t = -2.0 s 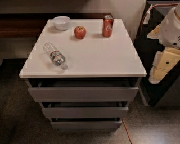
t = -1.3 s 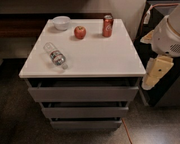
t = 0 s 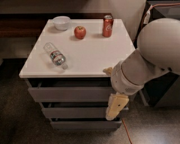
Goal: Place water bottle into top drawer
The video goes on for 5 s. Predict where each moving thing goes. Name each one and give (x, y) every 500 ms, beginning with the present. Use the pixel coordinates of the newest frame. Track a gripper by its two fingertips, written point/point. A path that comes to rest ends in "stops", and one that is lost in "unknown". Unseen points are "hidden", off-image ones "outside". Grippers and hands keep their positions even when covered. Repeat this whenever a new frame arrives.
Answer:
robot gripper: (109, 118)/(104, 71) (104, 124)/(97, 80) (103, 125)/(95, 84) (101, 125)/(93, 87) (99, 122)/(91, 88) (96, 120)/(90, 88) (95, 120)/(90, 87) (95, 119)/(90, 86) (95, 120)/(90, 86) (95, 123)/(89, 88) (95, 124)/(88, 89)

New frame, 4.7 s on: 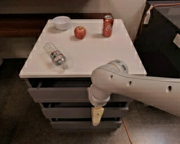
gray drawer: (83, 92) (83, 92) (83, 92) (83, 92) (83, 92) (83, 92) (83, 93) (83, 94) (83, 95) (83, 96) (83, 97)
robot gripper: (95, 124)/(88, 89) (95, 124)/(88, 88) (96, 121)/(90, 86) (93, 118)/(89, 86) (91, 117)/(88, 86) (89, 118)/(86, 86) (88, 121)/(84, 87) (87, 125)/(82, 90) (87, 128)/(81, 91) (86, 130)/(81, 92) (86, 132)/(80, 94)

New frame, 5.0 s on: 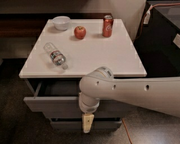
gray drawer: (83, 97) (83, 99) (83, 101) (82, 104) (82, 107) (82, 108) (82, 110) (82, 111) (82, 111) (82, 113) (82, 113)
robot gripper: (86, 132)/(80, 94) (84, 131)/(81, 102) (84, 125)/(82, 107) (84, 121)/(82, 112) (83, 125)/(82, 117) (82, 129)/(81, 120) (81, 132)/(80, 122) (80, 134)/(79, 123) (80, 136)/(78, 123) (83, 143)/(79, 114) (87, 139)/(82, 96)

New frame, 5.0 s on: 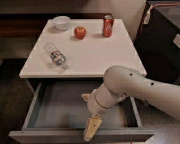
robot gripper: (87, 139)/(82, 96) (84, 129)/(81, 87) (81, 118)/(80, 78) (76, 111)/(80, 75) (74, 108)/(80, 74) (68, 106)/(78, 71) (61, 99)/(76, 66) (55, 89)/(75, 58) (55, 80)/(78, 53) (56, 73)/(81, 51) (57, 69)/(81, 51)

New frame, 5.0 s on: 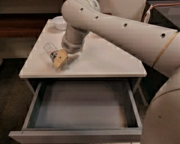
clear plastic water bottle: (55, 55) (54, 52) (51, 51) (46, 53) (42, 55) (40, 67) (39, 80) (40, 90) (46, 96) (54, 101) (63, 102)
robot gripper: (57, 69)/(81, 51) (56, 67)/(78, 52) (54, 67)/(72, 53) (52, 67)/(65, 54) (50, 68)/(58, 55) (50, 80)/(58, 67) (50, 93)/(57, 80) (52, 104)/(59, 90) (58, 111)/(64, 96) (65, 116)/(71, 101) (73, 115)/(79, 102)

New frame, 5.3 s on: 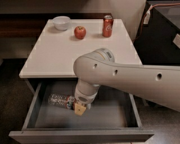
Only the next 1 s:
clear plastic water bottle: (69, 102) (70, 105) (72, 107)
robot gripper: (79, 115)/(84, 102) (80, 116)/(85, 103) (81, 118)/(85, 105)

